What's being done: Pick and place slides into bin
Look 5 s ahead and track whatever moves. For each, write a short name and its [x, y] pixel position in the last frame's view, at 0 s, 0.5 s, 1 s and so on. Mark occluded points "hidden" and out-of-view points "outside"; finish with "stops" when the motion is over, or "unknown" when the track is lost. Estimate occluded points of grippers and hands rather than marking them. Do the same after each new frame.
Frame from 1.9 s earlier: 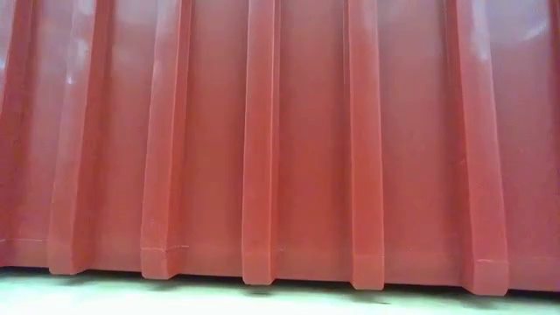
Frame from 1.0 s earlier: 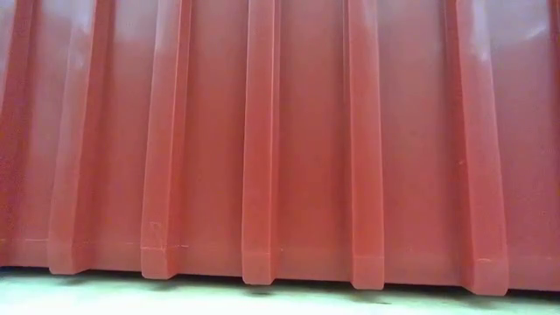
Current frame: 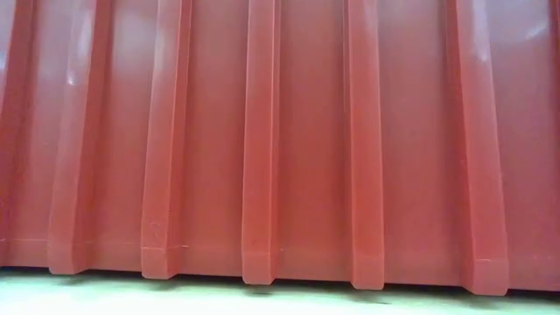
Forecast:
red ribbed plastic bin: [293, 138] [293, 138] [293, 138] [293, 138] [293, 138] [293, 138] [293, 138] [290, 137] [278, 134] stops

